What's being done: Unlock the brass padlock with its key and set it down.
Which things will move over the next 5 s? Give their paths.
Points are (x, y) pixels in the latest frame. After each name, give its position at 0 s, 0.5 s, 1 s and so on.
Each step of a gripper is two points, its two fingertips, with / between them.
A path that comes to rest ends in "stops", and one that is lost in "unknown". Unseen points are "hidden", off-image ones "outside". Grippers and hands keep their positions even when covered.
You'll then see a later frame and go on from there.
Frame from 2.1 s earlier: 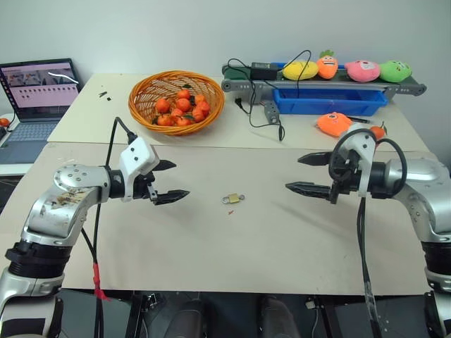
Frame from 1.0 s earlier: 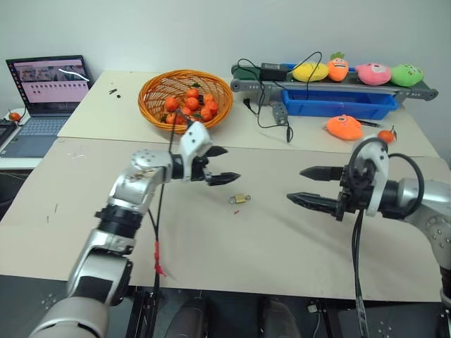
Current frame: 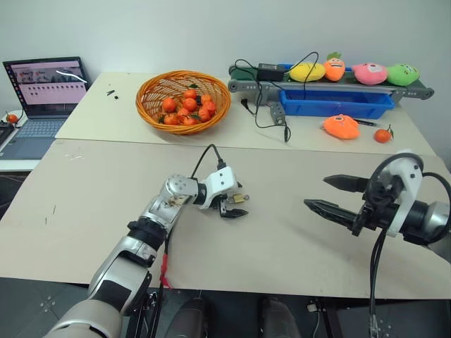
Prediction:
brass padlock: (236, 199) (235, 199) (235, 195) (245, 190) (258, 187) (257, 185) (255, 187) (253, 189) (251, 192) (249, 195) (255, 189)
small silver key: (246, 197) (245, 199) (247, 196) (258, 192) (271, 187) (271, 185) (269, 188) (268, 190) (265, 194) (263, 197) (269, 191)
left gripper: (242, 186)/(249, 213) (241, 195)/(244, 204) (244, 191)/(247, 201) (255, 188)/(258, 197) (268, 187)/(270, 193) (266, 186)/(269, 191) (264, 188)/(267, 194) (262, 190)/(266, 196) (260, 193)/(262, 200) (257, 195)/(259, 203) (265, 190)/(267, 196)
right gripper: (323, 180)/(304, 201) (323, 175)/(303, 198) (304, 177)/(287, 201) (283, 177)/(273, 199) (272, 175)/(268, 192) (271, 175)/(266, 193) (268, 178)/(263, 196) (266, 181)/(261, 198) (264, 188)/(260, 199) (262, 194)/(260, 200) (263, 195)/(260, 205)

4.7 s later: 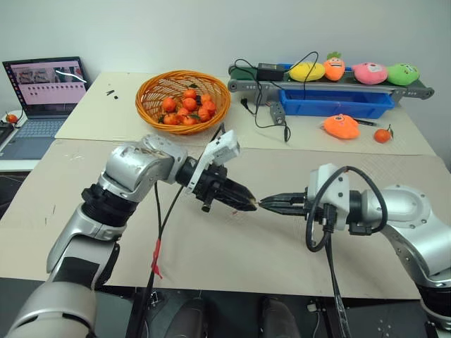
brass padlock: (247, 200) (260, 182) (264, 171) (254, 181) (256, 188) (258, 188) (260, 187) (261, 186) (262, 186) (264, 187) (260, 186)
small silver key: (261, 204) (275, 183) (278, 172) (268, 182) (270, 188) (273, 189) (276, 188) (277, 187) (278, 188) (279, 188) (275, 188)
left gripper: (256, 201)/(257, 209) (271, 184)/(273, 188) (275, 173)/(277, 175) (265, 182)/(267, 184) (267, 189)/(268, 191) (269, 189)/(271, 191) (271, 187)/(273, 190) (273, 187)/(274, 189) (274, 187)/(275, 189) (275, 188)/(276, 190) (271, 188)/(272, 190)
right gripper: (260, 201)/(258, 205) (265, 191)/(262, 205) (274, 182)/(270, 200) (270, 172)/(265, 192) (263, 174)/(258, 195) (262, 177)/(256, 195) (262, 178)/(254, 195) (261, 179)/(253, 194) (261, 177)/(254, 195) (260, 175)/(255, 196) (265, 176)/(259, 196)

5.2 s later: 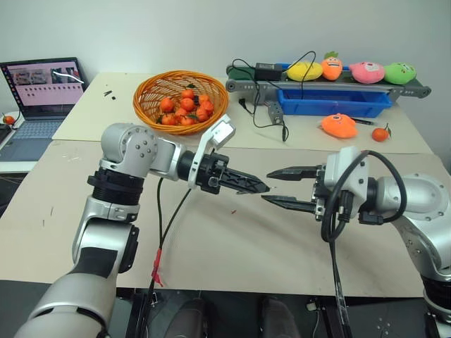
brass padlock: (258, 186) (259, 186) (259, 184) (260, 183) (261, 182) (266, 178) (267, 175) stops
small silver key: (273, 187) (275, 187) (274, 186) (275, 185) (277, 184) (282, 180) (283, 177) stops
left gripper: (269, 187)/(271, 189) (271, 187)/(272, 189) (270, 185)/(271, 187) (271, 185)/(272, 187) (272, 184)/(273, 186) (243, 163)/(245, 165) (232, 181)/(242, 193) (244, 181)/(254, 189) (253, 173)/(256, 176) (255, 175)/(259, 179) (256, 177)/(261, 181)
right gripper: (266, 176)/(261, 196) (264, 180)/(260, 194) (265, 181)/(260, 192) (266, 180)/(261, 191) (267, 178)/(262, 189) (275, 175)/(271, 184) (276, 173)/(273, 181) stops

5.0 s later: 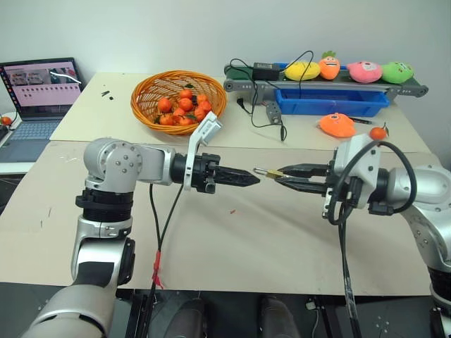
brass padlock: (268, 173) (268, 177) (266, 181) (267, 187) (267, 192) (266, 192) (266, 187) (257, 184) (244, 201) (244, 206) (248, 208)
small silver key: (285, 176) (285, 180) (283, 186) (283, 193) (282, 197) (281, 196) (279, 191) (269, 185) (256, 202) (255, 206) (259, 208)
left gripper: (256, 177)/(261, 181) (256, 176)/(259, 180) (256, 177)/(259, 181) (256, 177)/(260, 180) (256, 177)/(260, 180) (250, 176)/(253, 178) (232, 173)/(236, 176) (213, 185)/(217, 189) (215, 187)/(219, 191) (217, 184)/(220, 188) (217, 182)/(220, 186)
right gripper: (277, 170)/(274, 180) (276, 174)/(273, 184) (274, 180)/(271, 189) (274, 187)/(271, 196) (274, 192)/(271, 201) (273, 191)/(271, 200) (273, 186)/(271, 194) (264, 181)/(264, 188) (249, 197)/(251, 204) (272, 198)/(272, 213) (315, 192)/(311, 220)

